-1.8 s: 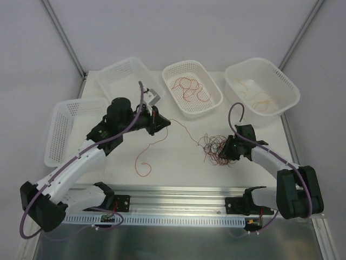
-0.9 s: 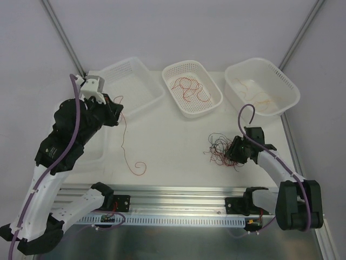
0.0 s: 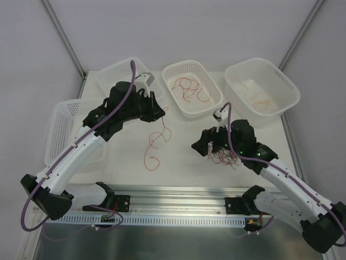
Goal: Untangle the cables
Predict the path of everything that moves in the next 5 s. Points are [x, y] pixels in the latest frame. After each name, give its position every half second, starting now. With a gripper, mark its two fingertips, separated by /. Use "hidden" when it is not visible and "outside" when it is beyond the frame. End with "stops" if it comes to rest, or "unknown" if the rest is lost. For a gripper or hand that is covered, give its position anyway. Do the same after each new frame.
red cable: [158, 141] [158, 143] [158, 144] [163, 145] [173, 140] [194, 88] [194, 66] [193, 82] [194, 90] stops
robot's left gripper: [164, 112]/[165, 112] [169, 117]/[170, 117] [171, 118]/[172, 118] [170, 117]/[170, 117] [157, 111]/[172, 115] [139, 114]/[157, 123] [132, 122]/[151, 130] [130, 122]/[149, 129] [130, 121]/[149, 129] [133, 122]/[151, 131] [137, 124]/[154, 133]
robot's right gripper: [192, 145]/[205, 137] [169, 146]/[181, 134] [159, 137]/[173, 125] [161, 131]/[164, 128] [170, 128]/[170, 128] [193, 82]/[193, 82] [195, 38]/[195, 38] [192, 75]/[193, 74] [192, 92]/[207, 86] [219, 121]/[237, 119] [222, 152]/[238, 155]

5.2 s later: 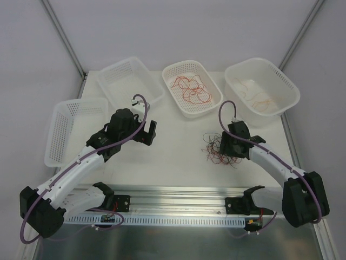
black cable: [218, 146] [190, 157] [188, 157] [188, 157] [187, 157] [187, 157] [184, 154] [176, 144] [149, 124] [153, 135] [169, 151]
tangled bundle of red and black cables: [222, 150] [197, 158] [195, 159] [195, 159] [195, 159] [195, 159] [197, 158] [203, 156] [217, 155] stops
robot's left gripper: [138, 125]/[155, 134] [145, 131]/[161, 139] [157, 142]/[171, 147] [170, 153]/[179, 154] [170, 159]/[174, 159] [167, 160]/[173, 160] [173, 159]/[174, 159] [149, 125]/[150, 125] [86, 96]/[87, 96] [102, 102]/[103, 102] [122, 138]/[128, 138]
robot's right gripper: [221, 152]/[233, 154] [203, 157]/[203, 156] [195, 155]/[204, 150] [201, 153]/[217, 149] [199, 152]/[215, 149] [197, 152]/[213, 149] [195, 157]/[211, 153] [210, 156]/[211, 157] [228, 154]/[228, 154] [229, 155]/[230, 155] [226, 156]/[226, 156]

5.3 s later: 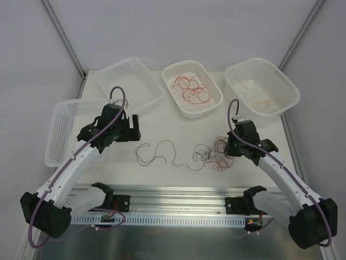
black cable: [175, 155] [176, 155] [176, 155] [176, 155] [174, 152] [156, 149] [142, 146] [141, 143] [144, 141] [156, 155] [160, 158]
tangled bundle of red and black cables: [218, 153] [221, 152] [221, 152] [221, 152] [221, 153] [223, 153] [224, 152] [233, 147] [239, 138] [225, 152] [220, 152]
robot's left gripper: [123, 136]/[140, 135] [168, 145]/[183, 151] [200, 156]/[211, 160] [207, 161]/[209, 162] [186, 152]/[187, 152] [128, 133]/[128, 133] [100, 124]/[101, 124] [90, 123]/[90, 123] [98, 137]/[98, 137] [113, 144]/[127, 141] [140, 142]/[154, 144]
robot's right gripper: [226, 151]/[226, 151] [227, 148]/[227, 148] [227, 149]/[227, 149] [226, 149]/[226, 149] [229, 152]/[229, 152] [231, 152]/[231, 152] [236, 153]/[236, 153] [248, 143]/[248, 143] [249, 137]/[249, 137] [229, 151]/[229, 151] [225, 149]/[225, 149]

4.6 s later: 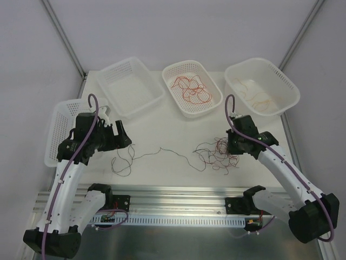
black cable: [158, 158] [161, 158] [161, 158] [161, 158] [161, 158] [161, 154] [156, 150] [155, 153] [156, 154] [156, 152] [156, 152]
tangled bundle of red and black cables: [222, 154] [219, 152] [219, 148] [218, 149] [215, 151] [217, 154] [222, 153] stops
robot's left gripper: [115, 143]/[131, 141] [148, 143]/[162, 146] [177, 151]/[191, 156] [197, 141]/[206, 146] [207, 149]/[207, 149] [200, 141]/[200, 141] [153, 122]/[153, 122] [149, 131]/[154, 132] [157, 129]/[173, 133] [147, 148]/[163, 148] [146, 153]/[161, 152]
robot's right gripper: [228, 150]/[228, 150] [224, 147]/[224, 147] [226, 144]/[226, 144] [223, 146]/[223, 146] [220, 147]/[220, 147] [223, 154]/[224, 153] [229, 154]/[231, 155] [228, 150]/[233, 150] [205, 152]/[214, 148] [189, 156]/[195, 148] [188, 156]/[190, 152]

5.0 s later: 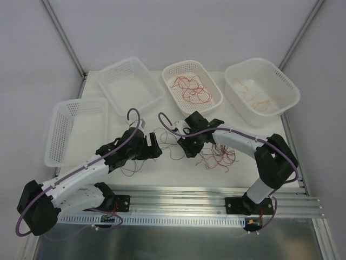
tangled bundle of red and black cables: [221, 154] [216, 155] [212, 155] [211, 156] [205, 158] [208, 159] [226, 167] [227, 171] stops
robot's left gripper: [146, 153]/[161, 151] [151, 154]/[165, 152] [162, 150]/[175, 149] [170, 148]/[182, 146] [174, 145]/[177, 145] [163, 142]/[163, 142] [155, 140]/[155, 140] [149, 131]/[151, 130] [131, 155]/[148, 147] [128, 166]/[144, 156] [134, 161]/[150, 151]
robot's right gripper: [187, 156]/[190, 152] [189, 149]/[189, 149] [190, 146]/[190, 146] [191, 146]/[191, 146] [196, 145]/[196, 145] [221, 136]/[221, 136] [234, 130]/[234, 130] [220, 151]/[233, 149] [210, 154]/[227, 150] [205, 157]/[222, 152] [204, 158]/[220, 153]

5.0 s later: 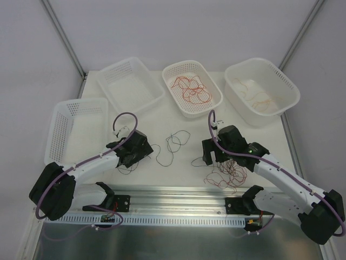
black cable: [154, 153] [154, 153] [153, 153] [152, 153] [155, 152] [162, 140] [157, 108] [147, 98] [151, 107] [154, 109] [154, 109]
robot's left gripper: [134, 161]/[150, 151] [132, 157]/[149, 148] [125, 162]/[142, 153] [129, 161]/[141, 155] [138, 157]/[138, 156] [151, 127]/[151, 127] [142, 69]/[143, 69] [125, 61]/[125, 60] [117, 82]/[134, 74] [137, 114]/[153, 108] [142, 116]/[153, 111]

